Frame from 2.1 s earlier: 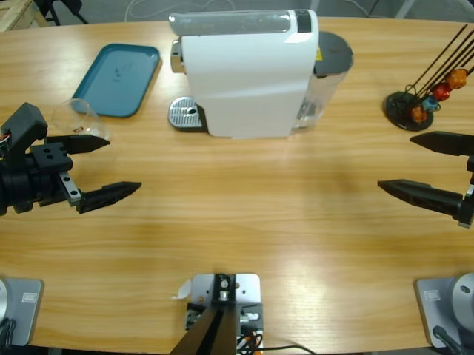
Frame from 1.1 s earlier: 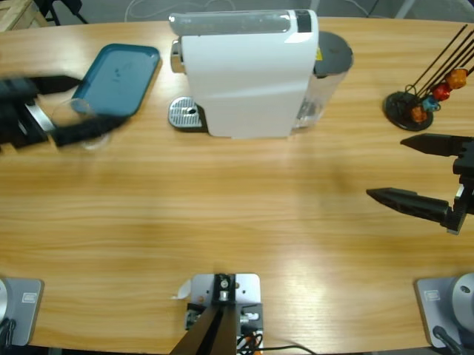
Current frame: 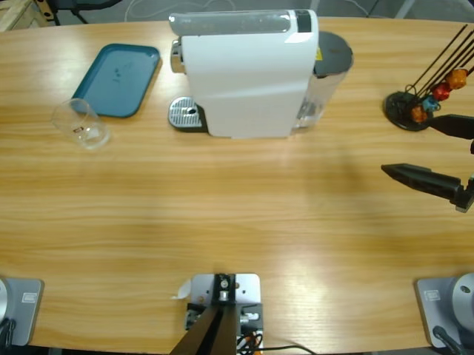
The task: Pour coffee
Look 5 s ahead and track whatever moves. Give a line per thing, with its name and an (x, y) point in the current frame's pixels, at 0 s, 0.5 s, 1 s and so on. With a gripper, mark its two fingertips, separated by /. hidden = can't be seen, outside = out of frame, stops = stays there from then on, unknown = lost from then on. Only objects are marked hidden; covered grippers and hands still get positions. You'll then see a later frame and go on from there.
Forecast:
silver coffee machine lever: (230, 23) (230, 23) (230, 23) (230, 23) (231, 22) (254, 16) (285, 7) stops
robot's left gripper: outside (131, 16)/outside (146, 21)/outside (150, 7)/outside (162, 8)/(162, 8) outside outside outside outside outside outside
robot's right gripper: (371, 120)/(406, 78) (371, 120)/(406, 78) (371, 119)/(406, 77) (371, 119)/(406, 77) (371, 119)/(406, 78) (371, 119)/(406, 78) (371, 120)/(406, 79) (400, 91)/(435, 70) (437, 46)/outside (426, 33)/(450, 36) (419, 34)/(442, 37)

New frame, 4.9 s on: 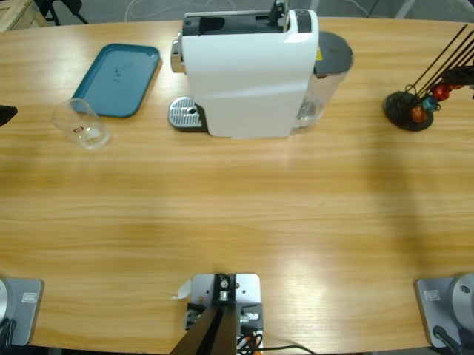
orange coffee capsule: (456, 78) (456, 78) (459, 76) hidden (387, 80) (288, 43) hidden hidden (184, 19) (193, 13) (201, 14)
robot's left gripper: outside outside outside outside outside/(7, 122) outside/(27, 128) outside/(33, 129) outside/(35, 128) stops
robot's right gripper: (422, 32)/(445, 35) (430, 36)/(430, 36) (431, 35)/(431, 35) outside outside outside outside outside outside outside outside

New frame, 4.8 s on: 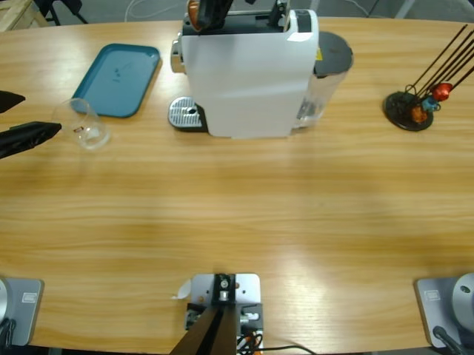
silver coffee machine lever: (287, 7) (287, 7) (287, 7) (287, 7) (287, 7) (287, 7) (287, 7) (285, 7) (281, 7) (273, 7) (250, 4)
robot's left gripper: (1, 100)/(37, 130) (1, 99)/(39, 131) outside/(41, 133) outside/(42, 133) (1, 98)/(44, 134) (4, 99)/(47, 134) (7, 97)/(50, 134) (8, 96)/(51, 134) (12, 98)/(54, 135) (14, 99)/(56, 137) (15, 99)/(60, 139)

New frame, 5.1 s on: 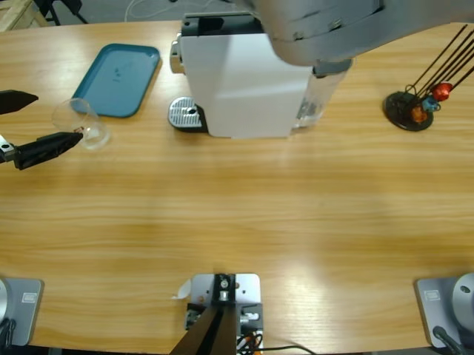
silver coffee machine lever: (244, 4) hidden hidden hidden (230, 23) stops
robot's left gripper: (17, 100)/(61, 140) (22, 102)/(66, 142) (25, 104)/(68, 144) (27, 105)/(70, 146) (26, 104)/(69, 145) (1, 92)/(49, 131) outside/(20, 120) (28, 105)/(78, 115) (14, 104)/(67, 111) (35, 112)/(85, 115) (62, 121)/(92, 124)
robot's right gripper: outside outside outside outside (159, 8)/(159, 8) outside (330, 82)/(364, 36) (355, 135)/(384, 88) (352, 130)/(383, 87) (352, 138)/(383, 95) (353, 137)/(384, 95)

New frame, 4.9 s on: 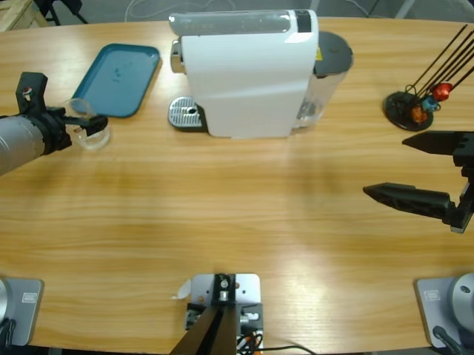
clear glass cup: (82, 124) (97, 124) (124, 114) (153, 102) (167, 103) (172, 101) (174, 100) stops
robot's left gripper: (55, 119)/(97, 122) (77, 123)/(91, 124) (138, 91)/(149, 99) (138, 94)/(148, 102) (155, 94)/(164, 102) (160, 83)/(182, 101) (159, 81)/(188, 104) (141, 83)/(171, 110) (48, 87)/(83, 119) (34, 87)/(72, 118) (35, 91)/(72, 122)
robot's right gripper: (353, 138)/(384, 96) (355, 132)/(387, 92) (360, 123)/(393, 83) (363, 115)/(398, 78) (362, 110)/(397, 73) (363, 107)/(399, 71) (363, 106)/(399, 70) (360, 108)/(395, 71) (382, 64)/(382, 64) outside outside

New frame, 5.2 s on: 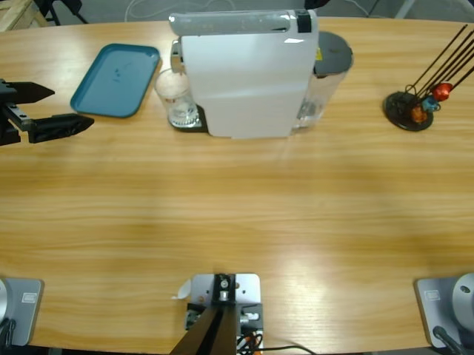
robot's left gripper: (35, 92)/(73, 122) (37, 94)/(74, 125) (37, 94)/(75, 125) (37, 94)/(75, 125) (38, 96)/(75, 127) (41, 97)/(79, 130) stops

